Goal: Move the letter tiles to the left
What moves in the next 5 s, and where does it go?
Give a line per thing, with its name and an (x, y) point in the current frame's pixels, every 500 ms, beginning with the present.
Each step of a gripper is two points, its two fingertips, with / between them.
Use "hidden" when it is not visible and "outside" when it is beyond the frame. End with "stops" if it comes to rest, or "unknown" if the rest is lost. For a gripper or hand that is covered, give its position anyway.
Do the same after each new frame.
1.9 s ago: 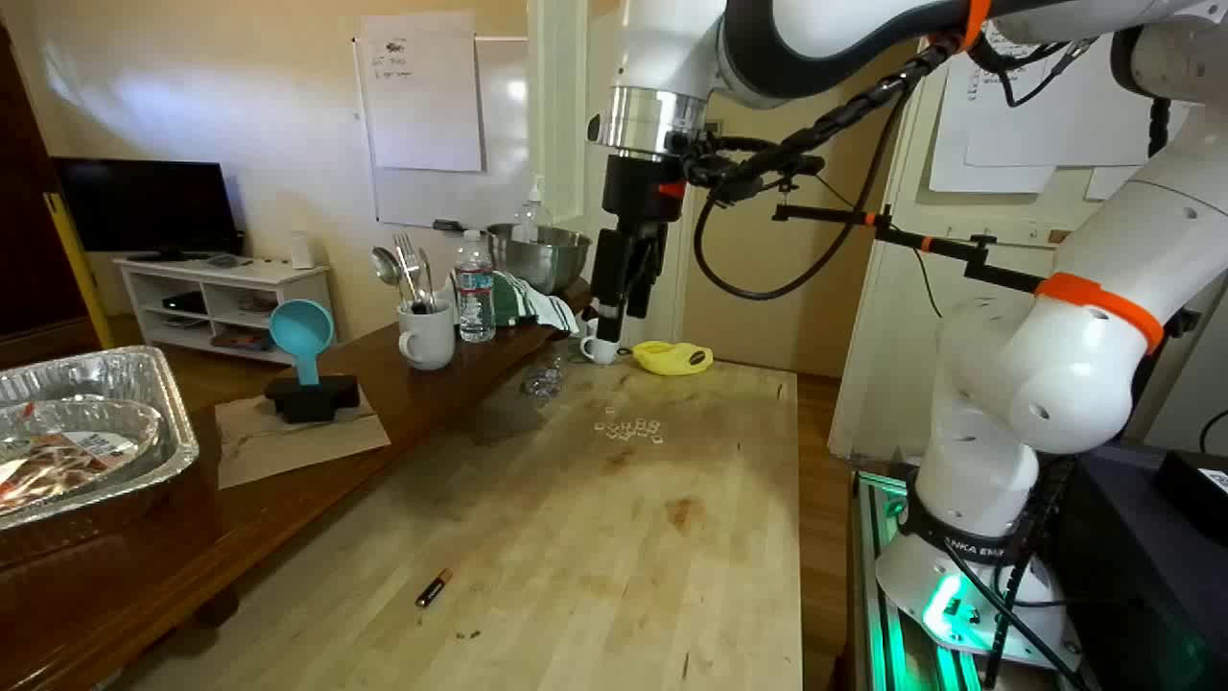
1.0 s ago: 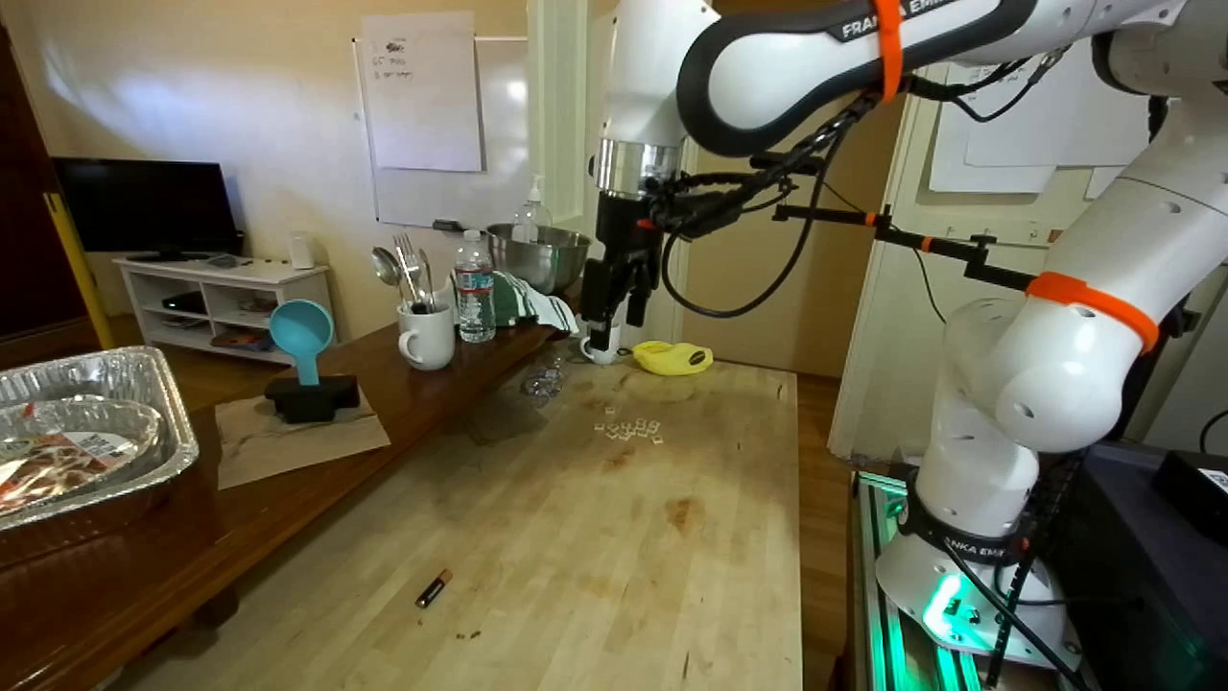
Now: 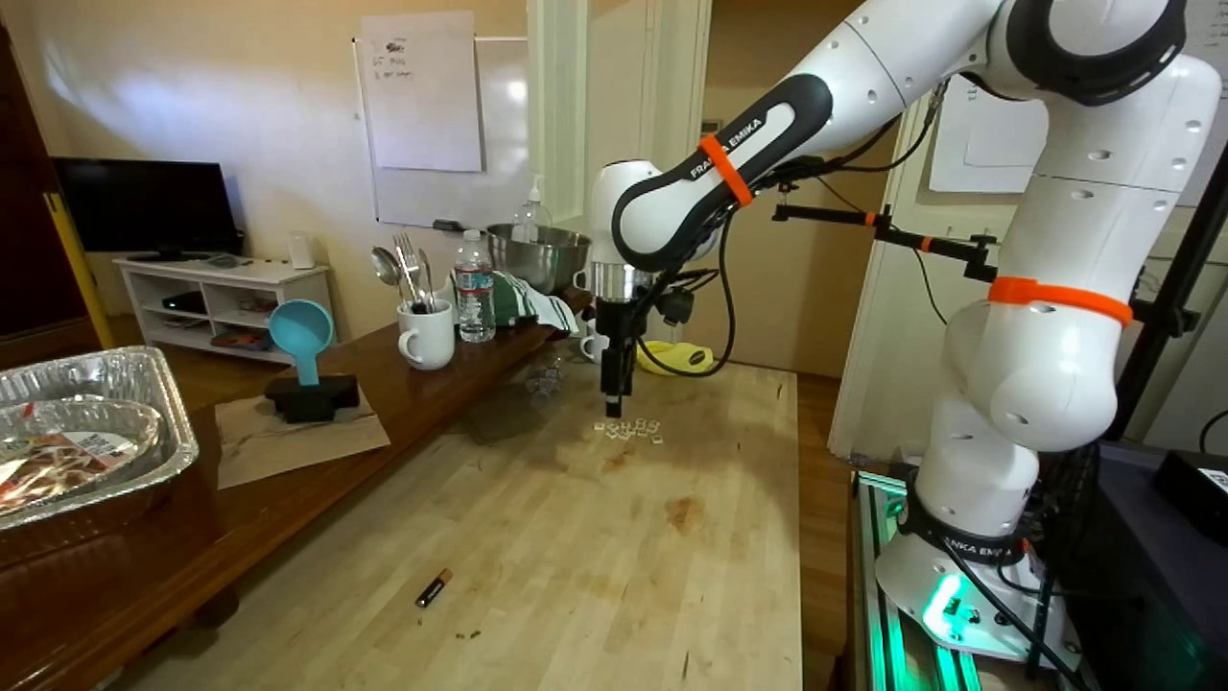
gripper: (625, 395)/(616, 416) (620, 396)/(609, 417) (623, 393)/(615, 417) (618, 407)/(612, 425) (614, 426)/(614, 429) (616, 426)/(616, 427) (609, 427)/(609, 427) (606, 431)/(606, 431) (598, 439)/(597, 439) (596, 441)/(595, 442) (588, 422)/(588, 422)

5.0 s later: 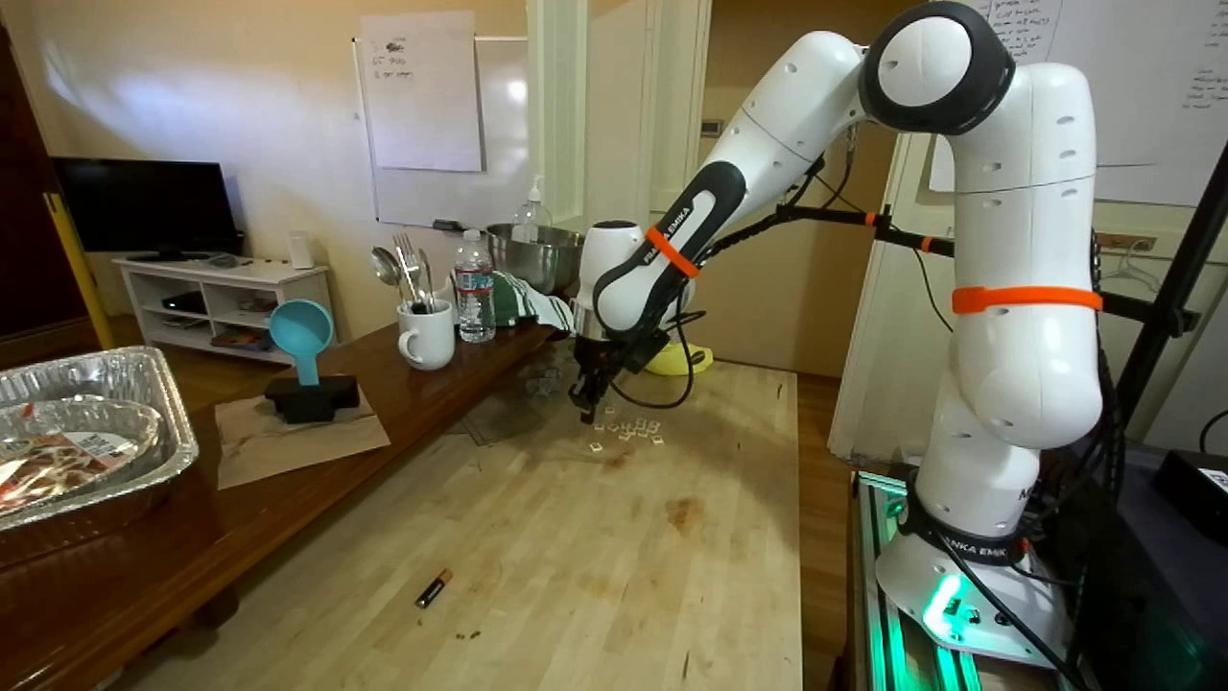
gripper: (588, 422)/(588, 422) (601, 409)/(601, 409) (617, 417)/(617, 417) (614, 421)/(614, 421) (612, 422)/(612, 422) (611, 423)/(611, 423) (611, 423)/(611, 423) (608, 426)/(607, 426) (603, 431)/(603, 431) stops

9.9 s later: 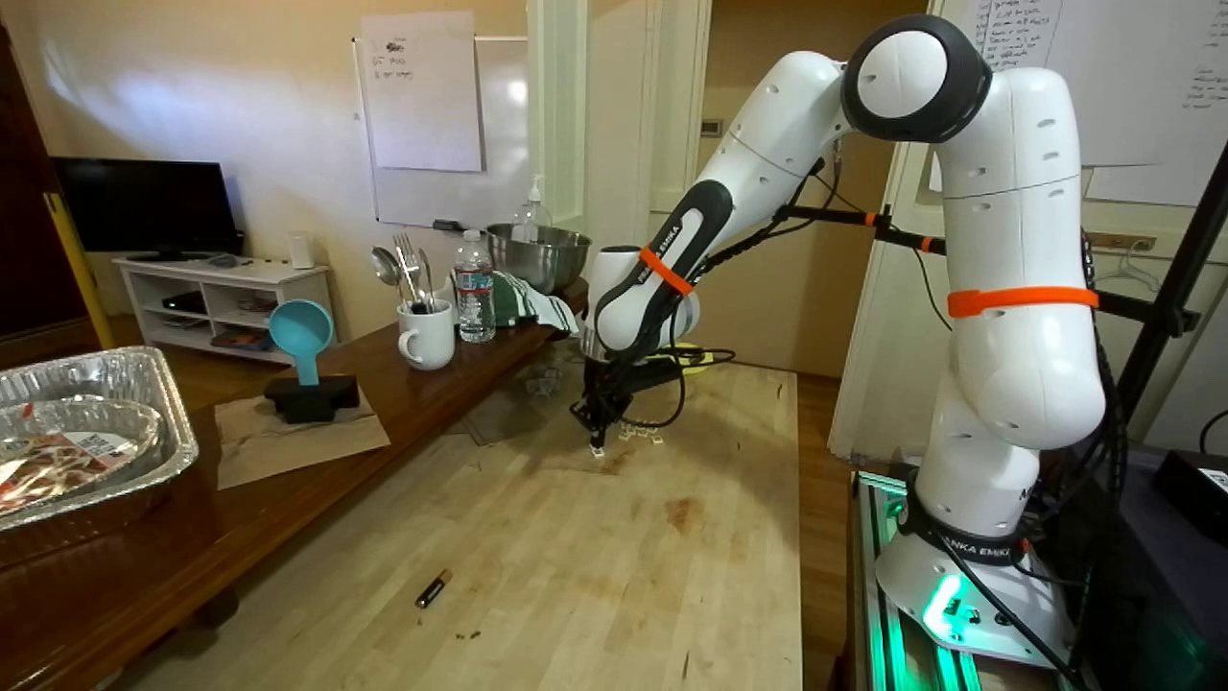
gripper: (598, 445)/(598, 445) (598, 448)/(597, 448) (599, 450)/(599, 450) (593, 435)/(593, 435) (592, 416)/(591, 416) (598, 416)/(598, 416) (600, 422)/(599, 422) (594, 425)/(594, 425) (587, 435)/(587, 435) stops

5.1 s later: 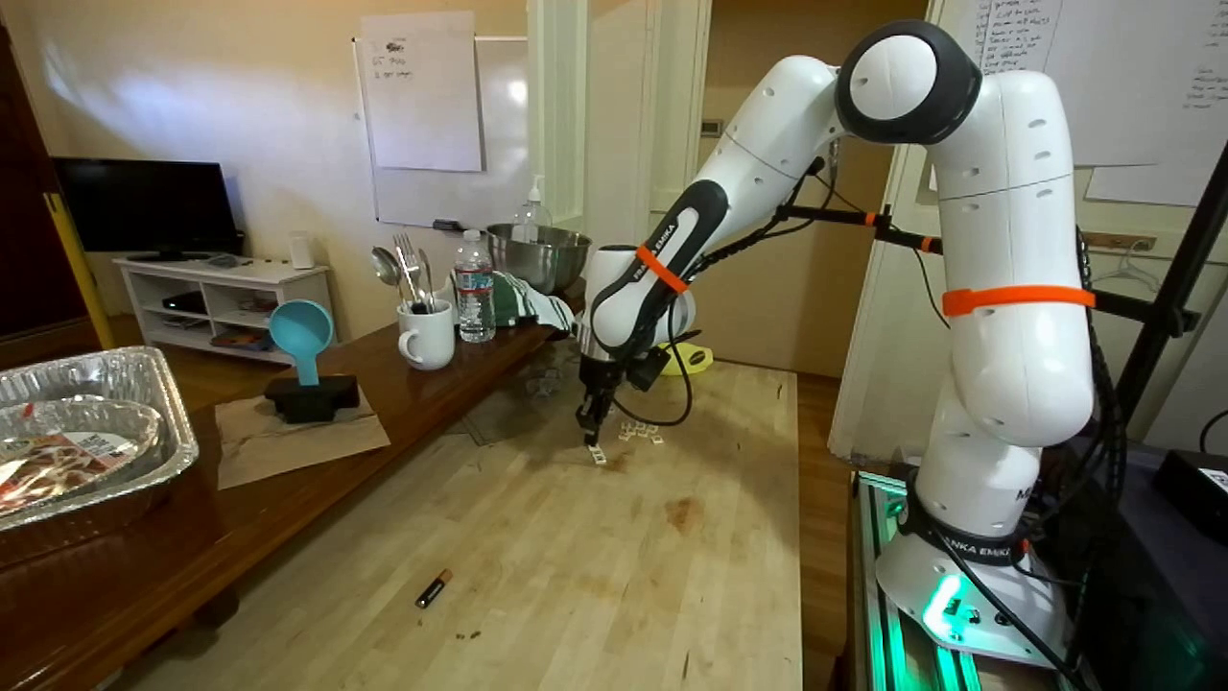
small cream letter tile: (610, 409) (610, 409) (610, 409) (610, 409) (610, 409) (610, 409) (607, 413) (601, 422) (594, 432) (591, 440) (593, 443)
gripper: (592, 443)/(591, 443) (593, 443)/(592, 444) (589, 439)/(589, 439) (594, 414)/(594, 414) (608, 394)/(608, 394) (609, 398)/(609, 398) (609, 408)/(609, 408) (601, 413)/(601, 413) (593, 426)/(593, 426) (591, 434)/(591, 434) (592, 438)/(592, 438)

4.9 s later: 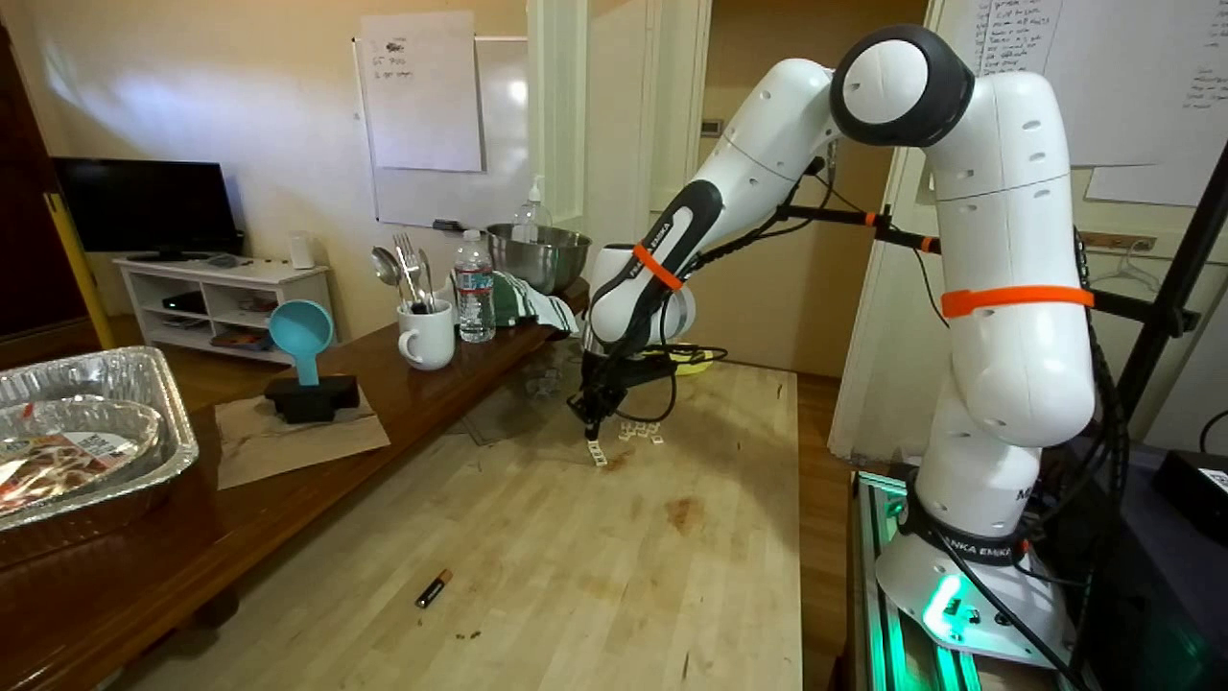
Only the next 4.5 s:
gripper: (592, 437)/(592, 437) (593, 439)/(593, 439) (593, 440)/(593, 440) (593, 441)/(593, 441) (591, 435)/(590, 435) (596, 435)/(596, 435) (600, 428)/(596, 437) (604, 416)/(605, 436) stops

